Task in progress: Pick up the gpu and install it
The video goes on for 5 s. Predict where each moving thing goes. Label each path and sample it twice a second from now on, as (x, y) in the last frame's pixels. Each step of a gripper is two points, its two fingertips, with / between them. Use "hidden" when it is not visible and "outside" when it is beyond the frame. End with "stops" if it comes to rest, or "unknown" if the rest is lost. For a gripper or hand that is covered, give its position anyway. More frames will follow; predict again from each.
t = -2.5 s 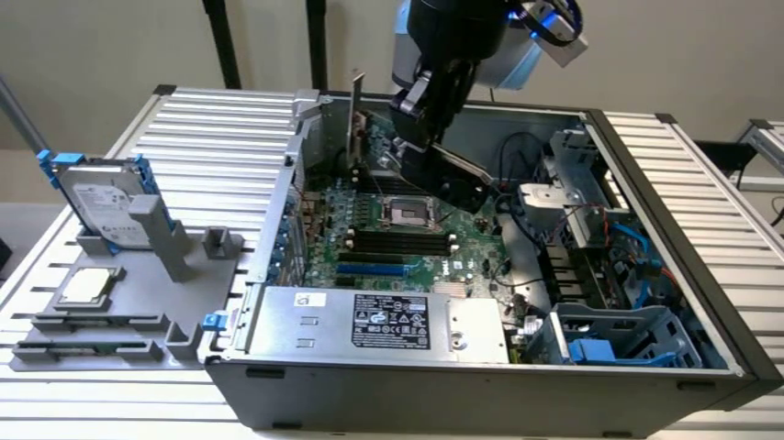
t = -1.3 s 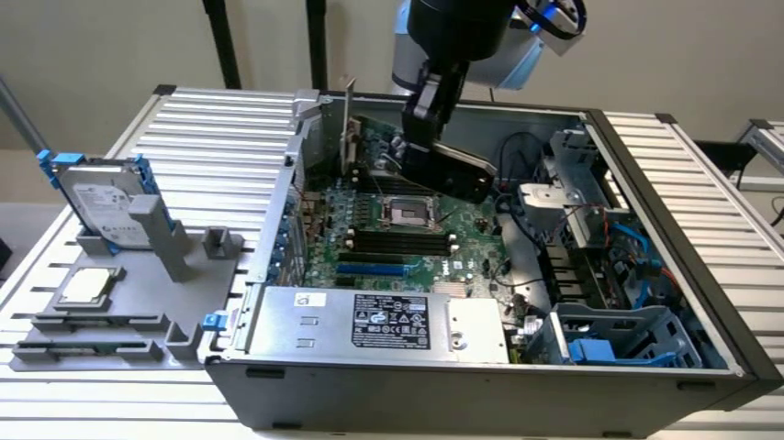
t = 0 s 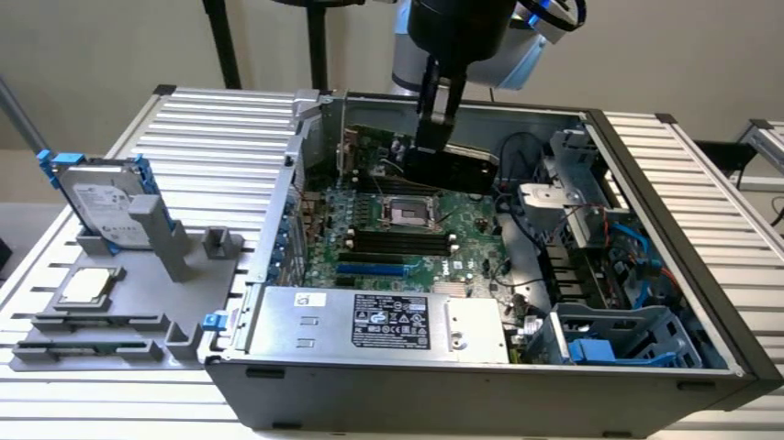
graphics card: (416, 160) (413, 164) (408, 169) (403, 177) (399, 185) (394, 193) (389, 201) (386, 208) (383, 215) (380, 221) (378, 226)
gripper: (426, 151)/(424, 162) (422, 155)/(421, 166) (414, 163)/(412, 174) (411, 172)/(410, 184) (407, 179)/(407, 191) (398, 186)/(397, 198) (396, 195)/(395, 207) (393, 203)/(392, 215) (390, 209)/(390, 221) (388, 214)/(387, 226) (385, 220)/(384, 232)

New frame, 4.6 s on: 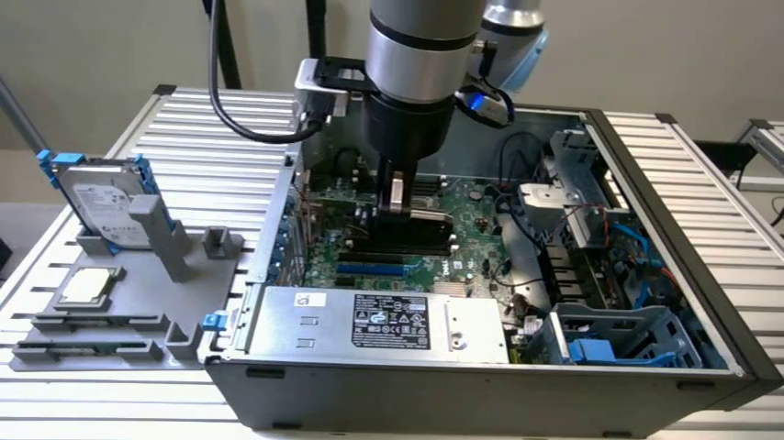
graphics card: (380, 222) (378, 227) (376, 232) (375, 236) (373, 241) (371, 244) (370, 245) stops
gripper: (387, 216)/(386, 228) (385, 221)/(384, 233) (382, 227)/(381, 238) (381, 232)/(380, 243) (380, 237)/(379, 248) (378, 241)/(377, 253) stops

